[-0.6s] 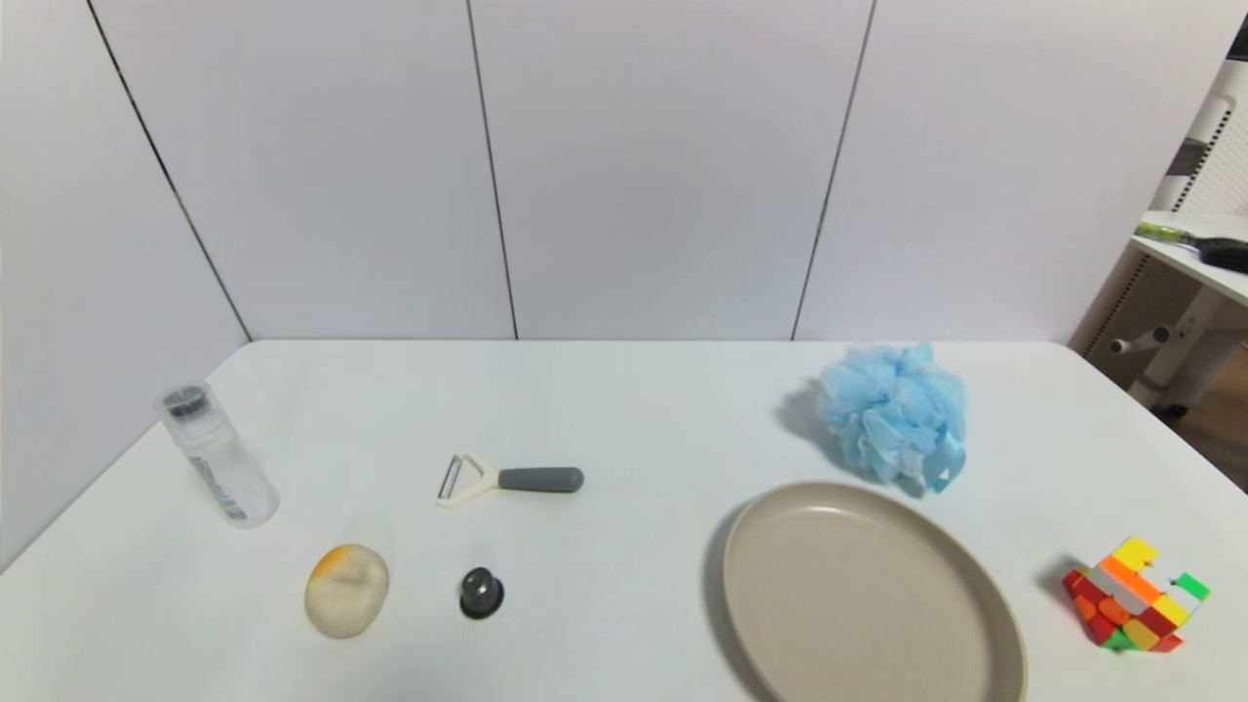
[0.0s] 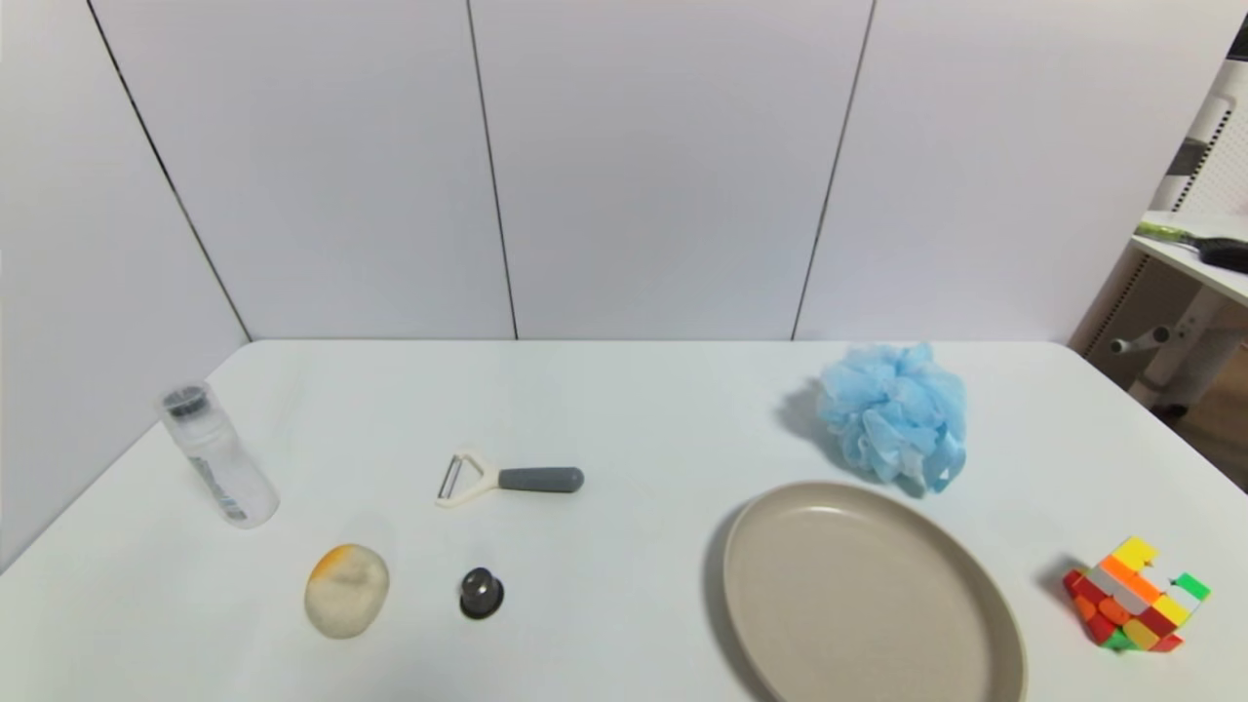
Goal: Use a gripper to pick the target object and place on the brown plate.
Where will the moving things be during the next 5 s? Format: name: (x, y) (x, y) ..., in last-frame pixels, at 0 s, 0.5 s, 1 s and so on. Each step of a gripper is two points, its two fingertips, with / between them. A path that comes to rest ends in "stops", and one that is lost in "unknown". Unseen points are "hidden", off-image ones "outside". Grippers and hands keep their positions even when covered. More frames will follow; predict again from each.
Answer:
blue mesh bath sponge: (893, 415) (893, 415) (893, 415) (893, 415) (893, 415) (893, 417) (893, 419) (904, 425) (946, 431) (1035, 482) (975, 564)
robot's right gripper: outside outside (1139, 197)/outside (945, 314)/(1046, 298) (879, 367)/(959, 347) (855, 401)/(926, 378) (847, 432)/(913, 409) (865, 432)/(905, 420) (905, 415)/(936, 410) (976, 444)/(993, 439) (911, 530)/(921, 520)

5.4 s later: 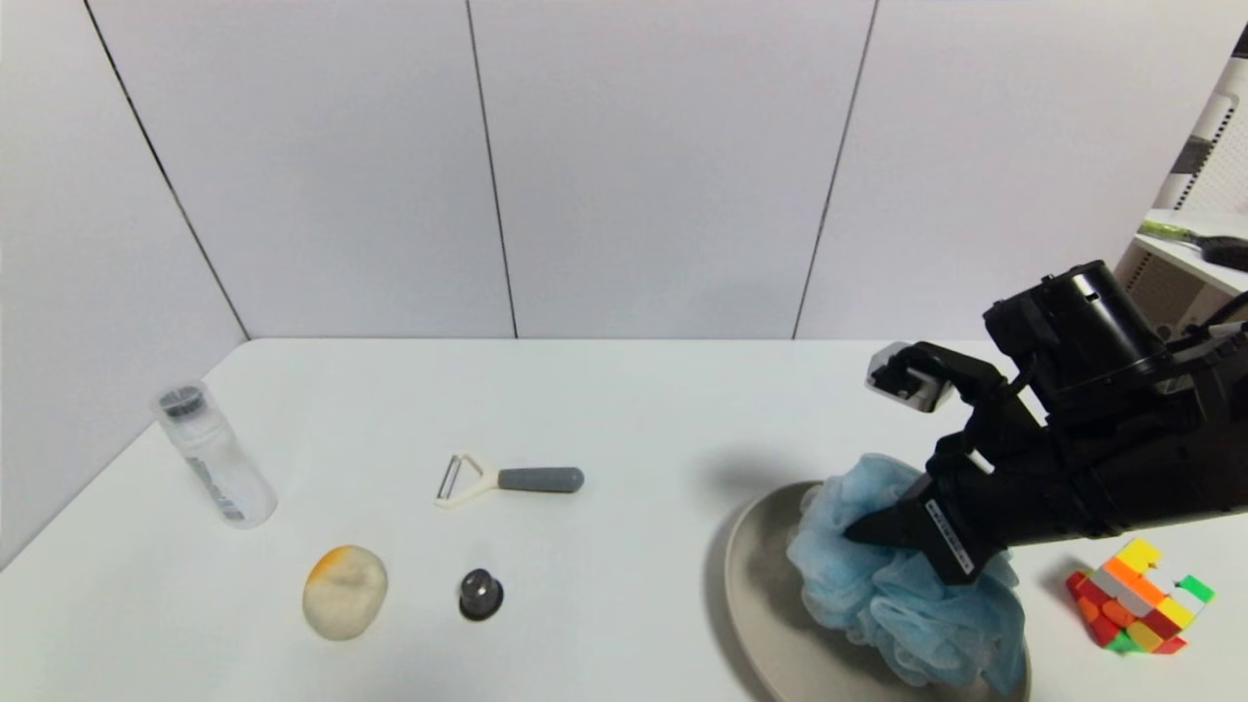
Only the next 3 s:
robot's right gripper: (850, 539)/(871, 517) (840, 516)/(886, 470) (965, 384)/(1028, 339) (1220, 491)/outside outside outside outside

